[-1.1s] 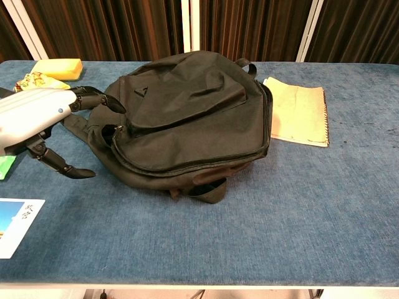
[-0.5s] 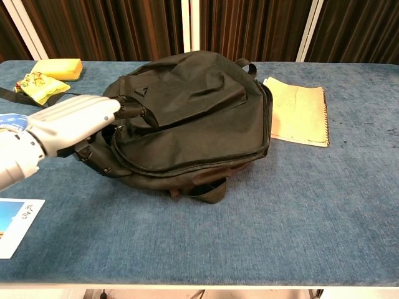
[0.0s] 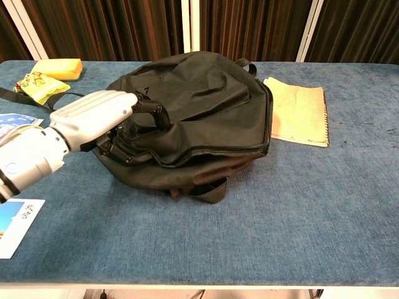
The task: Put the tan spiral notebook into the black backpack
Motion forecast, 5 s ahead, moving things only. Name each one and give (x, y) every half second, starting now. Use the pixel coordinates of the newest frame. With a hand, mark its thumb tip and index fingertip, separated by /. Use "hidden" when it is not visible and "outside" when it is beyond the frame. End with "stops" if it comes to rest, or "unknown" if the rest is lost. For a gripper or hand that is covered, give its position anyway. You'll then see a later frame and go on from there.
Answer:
black backpack: (181, 123) (182, 120) (183, 117) (181, 113) (179, 113) (178, 113) (178, 114) (175, 112) (172, 110) stops
tan spiral notebook: (295, 113) (295, 113) (295, 113) (295, 113) (295, 113) (294, 113) (287, 111) (270, 104) (266, 102) (269, 101) (284, 90)
left robot hand: (152, 156)/(167, 128) (160, 131)/(168, 104) (160, 93)/(159, 71) (154, 67)/(148, 53) (144, 70)/(137, 60) (144, 78)/(138, 67) (144, 81)/(137, 69) (140, 80)/(133, 69) (138, 81)/(131, 69) (137, 80)/(130, 69) (135, 76)/(128, 65)
right robot hand: outside outside outside outside (367, 119)/(339, 79) (332, 129)/(306, 92) (314, 126)/(289, 93) (292, 113)/(268, 86) (287, 120)/(265, 96) (285, 117)/(275, 106) (296, 103)/(294, 91)

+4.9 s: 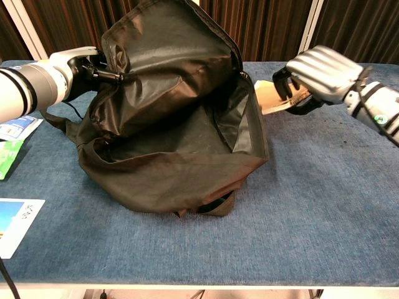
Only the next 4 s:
black backpack: (171, 109) (171, 108) (171, 107) (170, 105) (170, 102) (167, 103) (166, 105) (171, 122) (173, 129)
tan spiral notebook: (277, 98) (313, 57) (243, 89) (183, 127) (192, 115) (194, 117) (194, 118) hidden hidden
left robot hand: (135, 78)/(128, 66) (137, 69)/(130, 59) (135, 58)/(129, 48) (132, 54)/(125, 45) (129, 53)/(122, 43) (126, 57)/(118, 47) (123, 75)/(115, 60) (114, 130)/(129, 96) outside
right robot hand: (286, 110)/(284, 99) (334, 77)/(334, 59) (291, 104)/(282, 83) (225, 138)/(209, 120) (209, 128)/(201, 116) (219, 132)/(181, 89) (239, 128)/(195, 47) outside outside

